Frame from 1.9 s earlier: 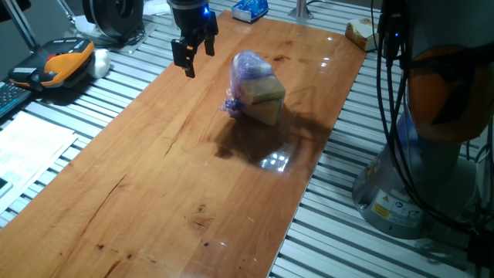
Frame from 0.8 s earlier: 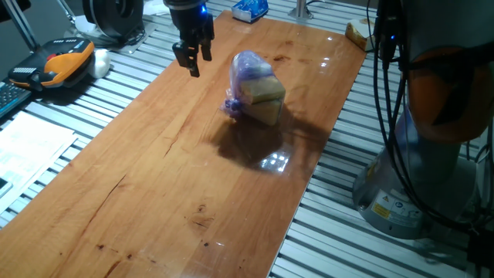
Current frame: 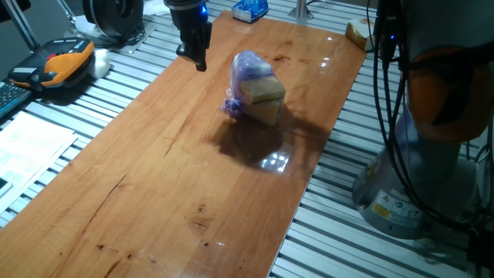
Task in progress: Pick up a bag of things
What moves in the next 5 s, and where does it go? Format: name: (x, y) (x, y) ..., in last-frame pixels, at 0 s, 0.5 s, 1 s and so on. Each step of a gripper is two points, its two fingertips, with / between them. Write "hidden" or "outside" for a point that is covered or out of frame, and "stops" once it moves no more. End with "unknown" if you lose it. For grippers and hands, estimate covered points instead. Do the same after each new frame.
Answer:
gripper: (201, 69)/(202, 68) (199, 73)/(199, 73) (198, 85)/(198, 85) (202, 91)/(202, 91) (209, 94)/(209, 94) stops

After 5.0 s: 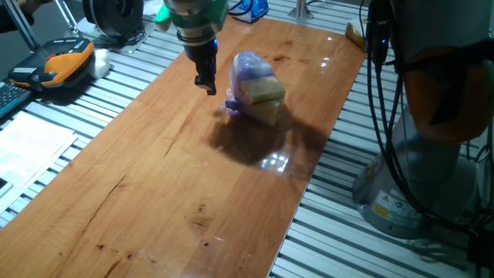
gripper: (212, 93)/(212, 93) (214, 91)/(214, 91) (213, 92)/(213, 92) (213, 93)/(213, 93) (213, 92)/(213, 92) (212, 93)/(212, 93) (210, 96)/(210, 96) (216, 99)/(216, 99) (218, 99)/(218, 99) (219, 101)/(219, 97) (221, 107)/(221, 94)

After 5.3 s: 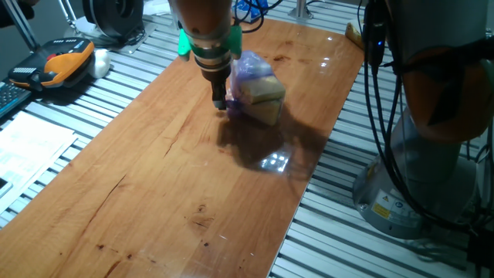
purple plastic bag of sponges: (255, 89) (255, 89) (255, 89) (255, 89) (255, 89) (256, 89) (256, 86) (244, 92) (239, 97) (236, 102) (235, 106)
gripper: (222, 108)/(222, 94) (225, 109)/(225, 101) (226, 110)/(226, 97) (226, 113)/(227, 99) (228, 111)/(229, 102) (230, 106)/(230, 105) (226, 100)/(226, 99) (222, 87)/(222, 86) stops

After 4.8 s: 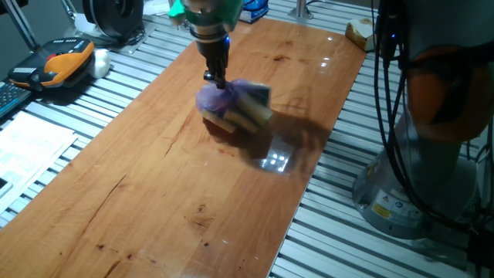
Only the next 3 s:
purple plastic bag of sponges: (235, 106) (235, 106) (235, 107) (232, 104) (222, 93) (223, 80) (223, 76)
gripper: (221, 87)/(221, 86) (221, 87)/(221, 86) (221, 87)/(221, 86) (221, 87)/(222, 86) (211, 71)/(211, 70) (210, 53)/(211, 52) (209, 48)/(210, 47)

